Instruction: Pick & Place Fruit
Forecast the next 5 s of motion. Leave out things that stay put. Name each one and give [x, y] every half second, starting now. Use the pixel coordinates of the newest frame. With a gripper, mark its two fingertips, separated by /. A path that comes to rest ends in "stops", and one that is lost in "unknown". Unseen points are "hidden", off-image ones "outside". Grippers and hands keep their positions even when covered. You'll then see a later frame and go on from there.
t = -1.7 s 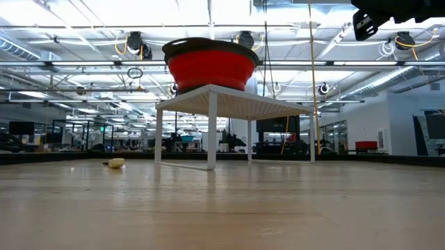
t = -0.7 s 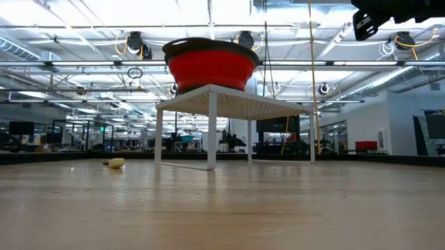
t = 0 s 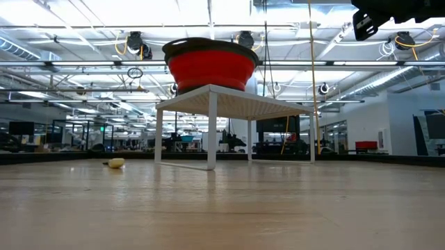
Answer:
robot's left gripper: outside outside outside outside outside outside [233, 3]/outside [223, 32]/[232, 26] [208, 49]/[215, 42] [199, 67]/[208, 60] [200, 73]/[209, 66]
robot's right gripper: [353, 1]/[353, 1] [354, 6]/[354, 6] [354, 10]/[354, 10] [354, 10]/[354, 10] [354, 10]/[354, 10] [354, 10]/[354, 10] [351, 12]/[351, 12] [346, 19]/[346, 19] [346, 20]/[346, 20] [346, 20]/[346, 20] [343, 24]/[343, 24]

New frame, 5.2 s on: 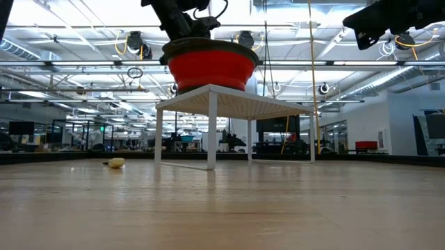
knife with cream handle: [114, 163] [114, 163] [114, 163] [114, 163] [114, 163] [114, 163] [114, 163] [114, 163] [114, 163] [112, 163] [102, 165]
robot's left gripper: [200, 77]/[209, 71] [199, 78]/[209, 71] [193, 52]/[206, 39] [123, 28]/[137, 18] [90, 62]/[106, 57] [92, 117]/[113, 109] [96, 149]/[119, 142] [106, 166]/[129, 159] [105, 169]/[128, 162] [105, 169]/[119, 166] [99, 171]/[111, 167]

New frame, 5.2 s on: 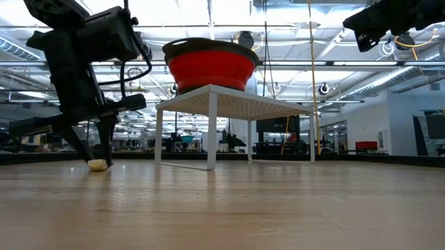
knife with cream handle: [99, 165] [102, 147] [103, 149] [114, 167] [114, 167] [111, 167] [108, 167] [106, 167] stops
robot's left gripper: [97, 171]/[109, 167] [101, 154]/[112, 149] [90, 121]/[102, 117] [91, 121]/[102, 117] [122, 137]/[134, 131] [111, 164]/[125, 160] [109, 167]/[123, 164] [113, 131]/[127, 128] [105, 131]/[119, 128] [95, 134]/[134, 127] [68, 165]/[120, 160]
robot's right gripper: [344, 24]/[344, 24] [344, 24]/[344, 24] [344, 24]/[344, 24] [342, 19]/[342, 19] [338, 27]/[338, 27] [337, 30]/[337, 30] [338, 31]/[338, 31] [339, 35]/[339, 35] [351, 36]/[351, 36] stops

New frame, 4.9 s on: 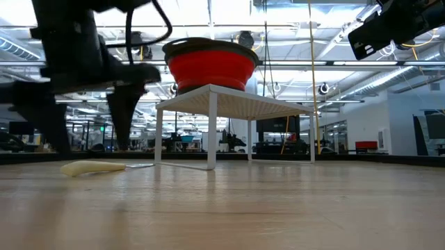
knife with cream handle: [104, 167] [106, 167] [90, 164] [78, 152] [103, 98] [207, 6] hidden hidden hidden hidden hidden
robot's left gripper: [72, 157]/[125, 150] [79, 183]/[111, 182] [88, 183]/[96, 183] [61, 163]/[71, 162] [87, 114]/[96, 108] outside outside outside outside stops
robot's right gripper: [351, 36]/[351, 36] [350, 35]/[350, 35] [350, 35]/[350, 35] [350, 35]/[350, 35] [350, 34]/[350, 34] outside outside outside outside outside outside

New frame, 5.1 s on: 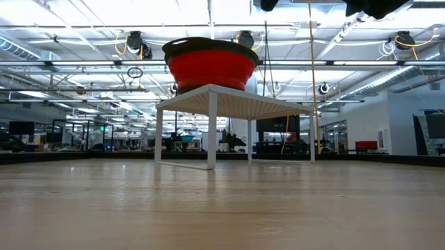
knife with cream handle: hidden hidden hidden hidden hidden [297, 15] [294, 41] [292, 59] [294, 72] [288, 76] [281, 81]
robot's left gripper: outside outside outside outside outside outside [185, 2]/outside [187, 6]/outside [182, 1]/outside [154, 26]/outside [147, 33]/outside
robot's right gripper: outside outside outside outside outside [286, 15]/[287, 23] [283, 36]/[285, 41] [281, 62]/[283, 65] [287, 76]/[289, 78] [282, 76]/[285, 79] [272, 82]/[275, 84]

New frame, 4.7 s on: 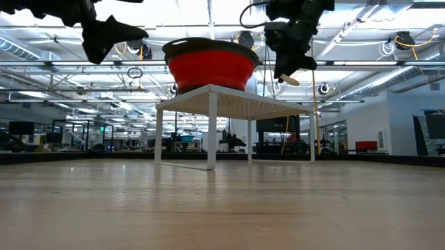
knife with cream handle: [285, 78] [279, 83] [276, 93] [279, 95] [282, 97] [284, 98] stops
robot's right gripper: [276, 77]/[279, 80] [271, 84]/[274, 86] [279, 98]/[282, 99] [280, 100]/[283, 101] [285, 105]/[288, 107] [281, 106]/[285, 108] [281, 106]/[285, 108] [279, 105]/[286, 108] [278, 103]/[286, 107] [279, 103]/[287, 107] [277, 100]/[285, 105]

